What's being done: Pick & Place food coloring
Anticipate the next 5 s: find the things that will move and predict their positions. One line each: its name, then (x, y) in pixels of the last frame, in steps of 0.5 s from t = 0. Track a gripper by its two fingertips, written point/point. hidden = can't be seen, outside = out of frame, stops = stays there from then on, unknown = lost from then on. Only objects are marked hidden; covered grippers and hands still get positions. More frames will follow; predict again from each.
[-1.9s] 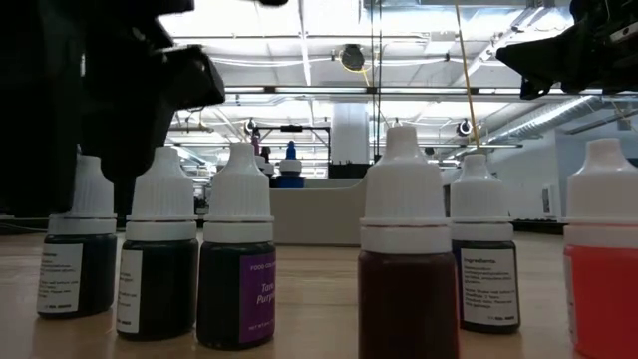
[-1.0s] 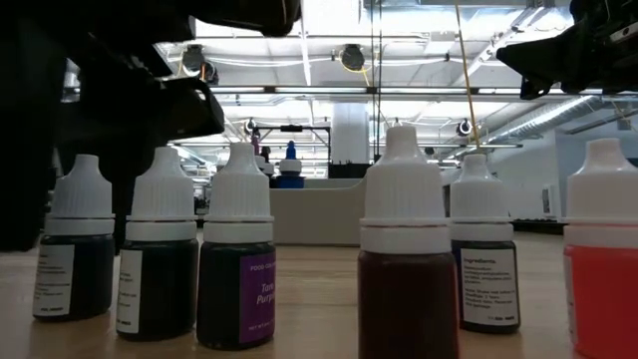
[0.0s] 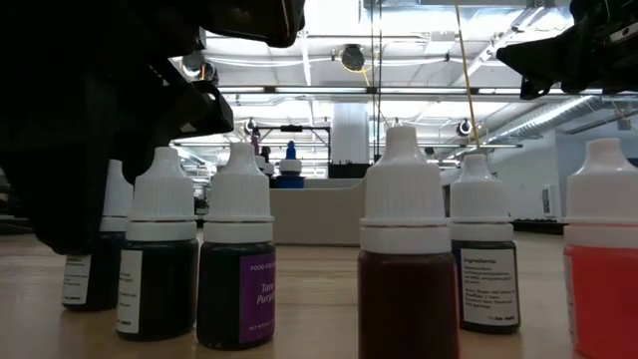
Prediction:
dark teal food coloring bottle: (102, 239) (217, 156) (330, 122) (355, 167) (354, 183) hidden hidden hidden hidden hidden hidden
robot's left gripper: (109, 264)/(78, 266) (240, 126)/(231, 115) (357, 100)/(358, 96) (355, 177)/(356, 177) (356, 185)/(357, 186) (354, 190)/(355, 192) (361, 193)/(361, 194) (361, 216)/(361, 219) (368, 206)/(370, 213) (335, 89)/(337, 83) (231, 98)/(229, 96)

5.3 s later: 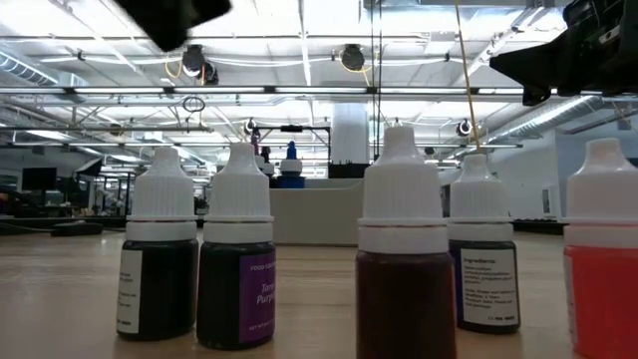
dark navy food coloring bottle: hidden hidden hidden hidden (39, 212) (220, 178) (335, 168) hidden hidden hidden hidden
robot's left gripper: (176, 54)/(150, 25) (66, 102)/outside outside outside (92, 155)/(64, 147) (323, 87)/(323, 83) (341, 164)/(340, 164) (342, 185)/(341, 186) (342, 206)/(341, 207) (345, 195)/(341, 199) (333, 126)/(331, 126)
robot's right gripper: (496, 69)/(496, 69) (496, 73)/(496, 73) (495, 73)/(495, 73) (495, 73)/(495, 73) (495, 73)/(495, 73) (495, 73)/(495, 73) (494, 72)/(494, 72) (495, 47)/(495, 47) stops

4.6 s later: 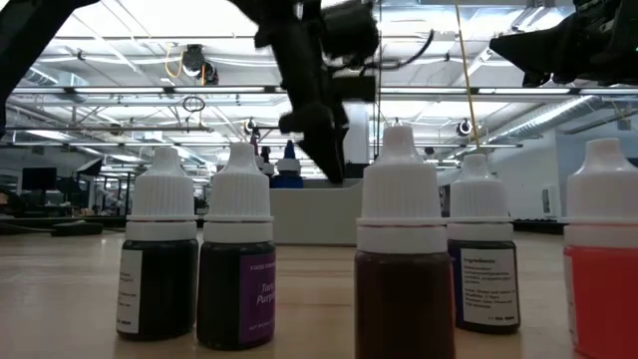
robot's left gripper: (347, 181)/(342, 185) (327, 122)/(327, 122) (263, 112)/(263, 112) (225, 150)/(223, 150) (236, 137)/(233, 135) (224, 152)/(221, 148) (225, 142)/(221, 139) stops
robot's right gripper: (494, 50)/(494, 50) (494, 50)/(494, 50) (494, 57)/(494, 57) (485, 68)/(485, 68) outside outside outside/(490, 3) (625, 33)/(502, 89) outside outside outside/(505, 56)

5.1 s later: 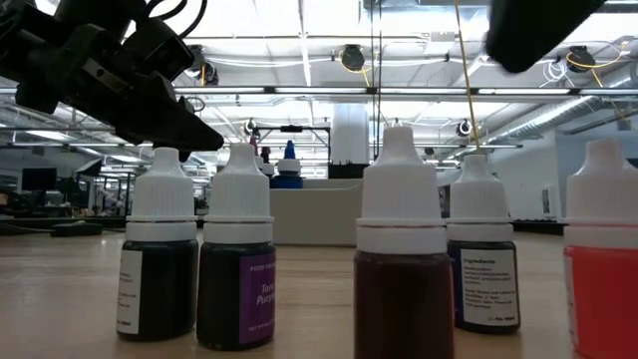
bright red food coloring bottle: (612, 255) (612, 255) (612, 255) (612, 255) (504, 199) (395, 142) (330, 108) hidden hidden hidden hidden
blue-labelled food coloring bottle: (481, 247) (476, 247) (470, 246) (464, 245) stops
robot's left gripper: (225, 143)/(222, 140) (225, 143)/(222, 140) (225, 143)/(222, 140) (225, 142)/(222, 140) (226, 143)/(223, 140) (232, 145)/(229, 143) (233, 145)/(230, 144) (234, 142)/(231, 143) (239, 144)/(236, 145) stops
robot's right gripper: (615, 22)/(490, 75) (634, 161)/(522, 169) (588, 225)/(505, 214) (577, 222)/(534, 218) (523, 75)/(504, 83) (364, 29)/(363, 29) (329, 129)/(329, 128) (328, 158)/(327, 157) (329, 181)/(328, 180) (328, 182)/(328, 181) (320, 178)/(321, 177)

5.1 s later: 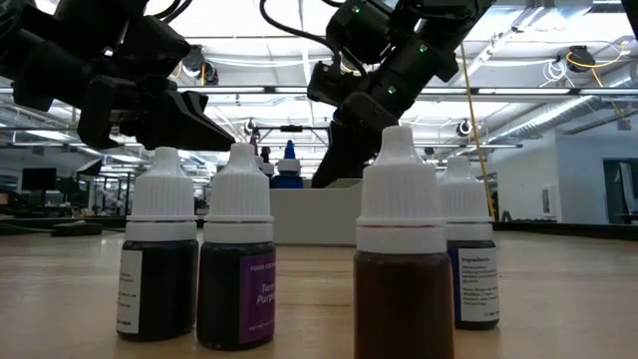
robot's left gripper: (239, 144)/(236, 145) (239, 144)/(236, 145) (239, 144)/(236, 145) (239, 144)/(236, 145) (238, 145)/(236, 146) (239, 144)/(236, 145) (240, 142)/(237, 144) (247, 126)/(245, 126) (295, 60)/(294, 58) (319, 18)/(319, 16) (324, 131)/(321, 130)
robot's right gripper: (321, 178)/(321, 178) (327, 186)/(327, 186) (322, 194)/(323, 194) (324, 205)/(324, 204) (319, 163)/(319, 165) (393, 31)/(393, 32) (451, 54)/(451, 54) (462, 81)/(462, 81) (462, 76)/(462, 76) stops

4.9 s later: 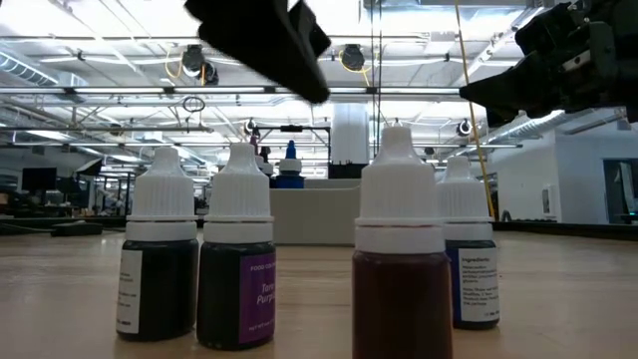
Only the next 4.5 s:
dark green food coloring bottle: (159, 247) (159, 247) (159, 247) (159, 247) (159, 247) (159, 247) (159, 247) (159, 247) (165, 247) (189, 244)
robot's left gripper: (327, 106)/(323, 103) (348, 139)/(339, 133) (258, 106)/(184, 46) (220, 171)/(110, 127) (216, 202)/(97, 173) (212, 220)/(93, 206) (220, 218)/(112, 207) (224, 217)/(121, 207) (208, 220)/(146, 217) (207, 225)/(189, 225)

